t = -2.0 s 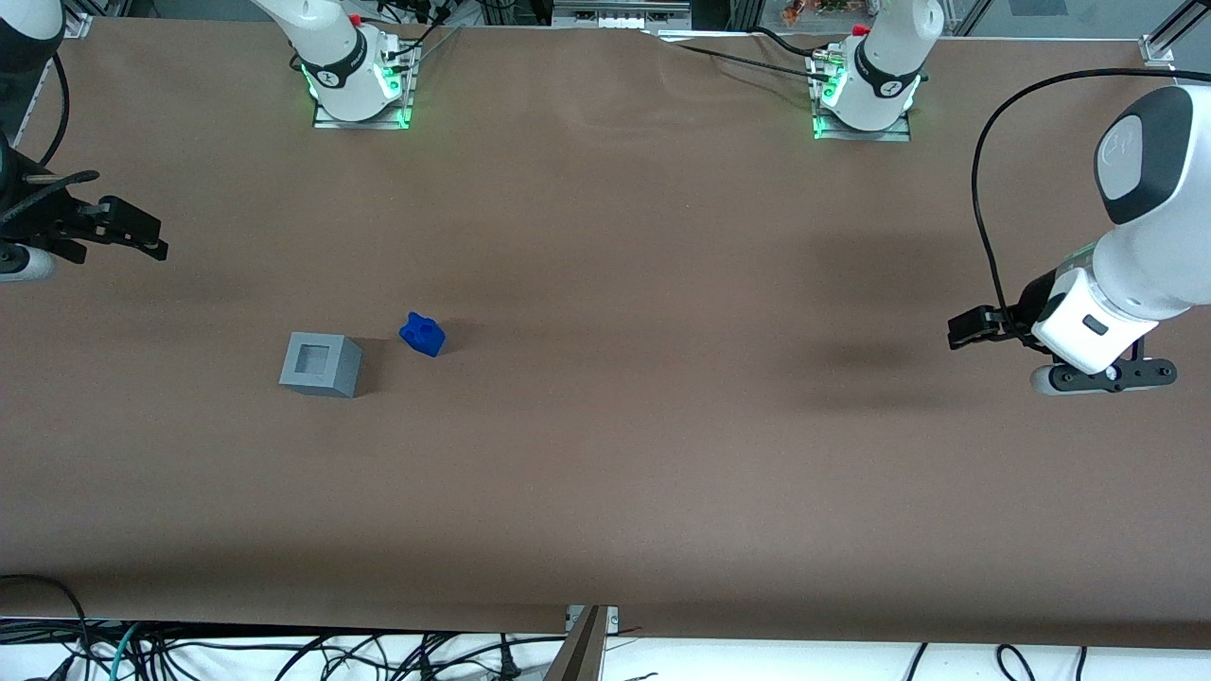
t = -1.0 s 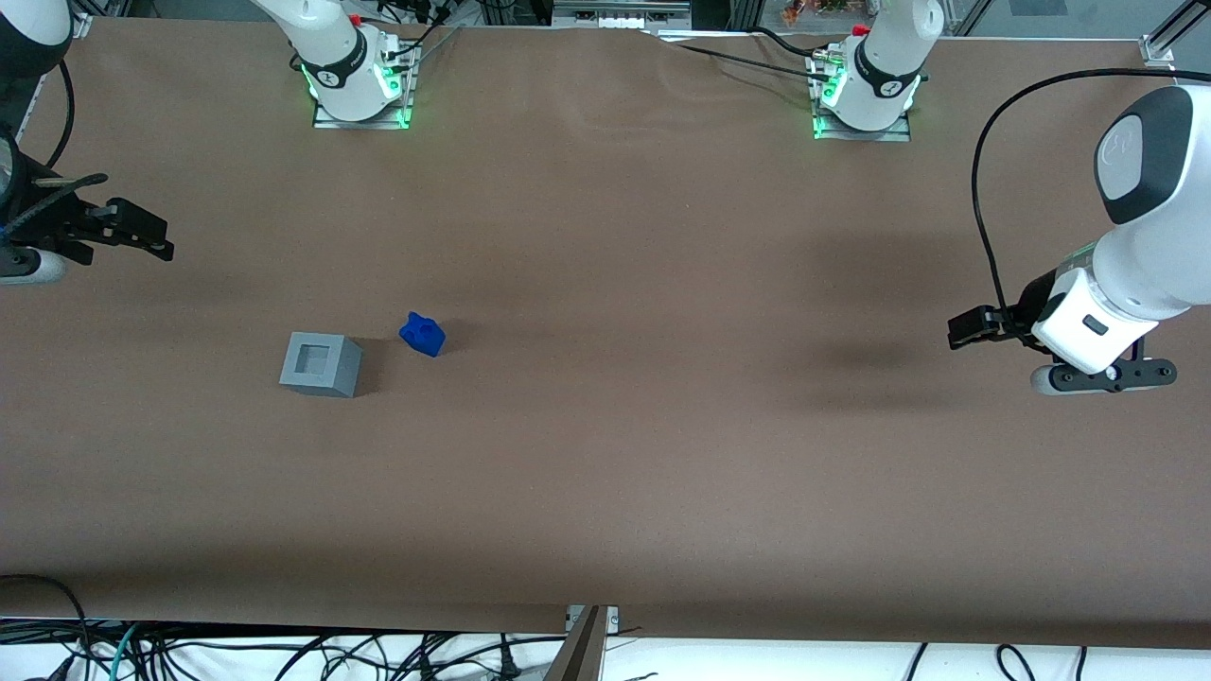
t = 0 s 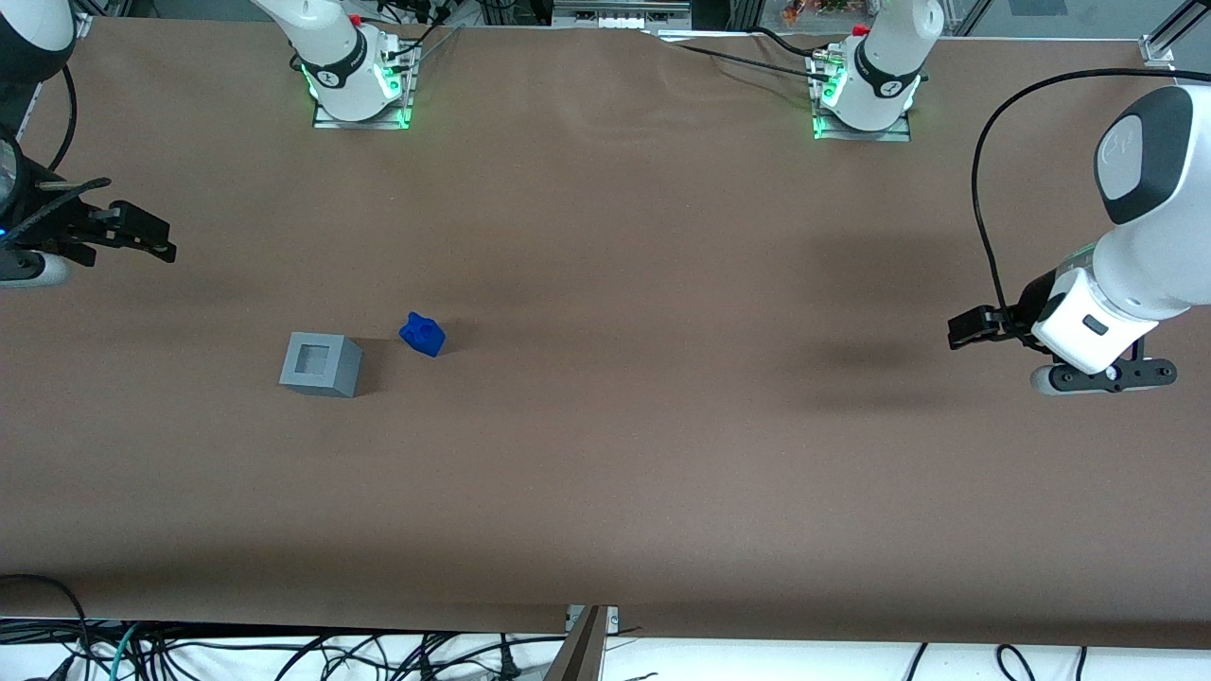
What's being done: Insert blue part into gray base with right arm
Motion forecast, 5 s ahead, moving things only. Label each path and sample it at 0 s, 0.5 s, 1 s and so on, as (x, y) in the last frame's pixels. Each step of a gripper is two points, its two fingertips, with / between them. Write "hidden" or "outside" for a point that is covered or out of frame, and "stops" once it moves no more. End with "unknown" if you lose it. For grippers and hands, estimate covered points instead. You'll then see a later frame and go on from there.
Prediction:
blue part: (422, 335) (422, 335) (422, 335) (422, 335) (422, 335) (422, 335) (422, 335) (422, 335) (420, 333) (329, 331) (288, 349)
gripper: (98, 260)/(171, 256) (99, 260)/(171, 256) (160, 278)/(229, 273) (295, 315)/(354, 317) (358, 310)/(408, 320) (386, 314)/(432, 327) (395, 325)/(439, 337) (399, 328)/(440, 339) (407, 331)/(431, 337) (309, 321)/(339, 324) (271, 350)/(300, 349)

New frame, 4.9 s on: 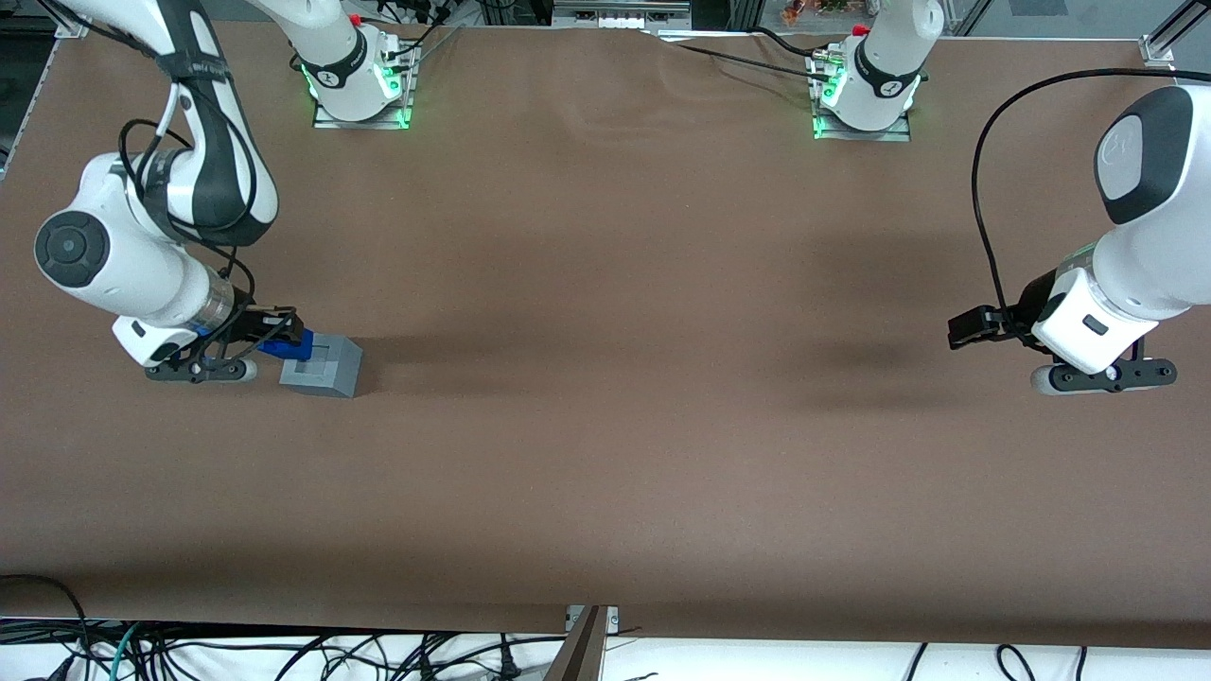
gripper: (267, 342)/(297, 342) (272, 359)/(301, 358) (277, 359)/(306, 359) (280, 358)/(308, 358) (280, 358)/(309, 358) (282, 356)/(309, 358) (285, 351)/(312, 353) (284, 352)/(312, 354) (284, 364)/(312, 367) (277, 358)/(325, 361) (209, 312)/(267, 315)

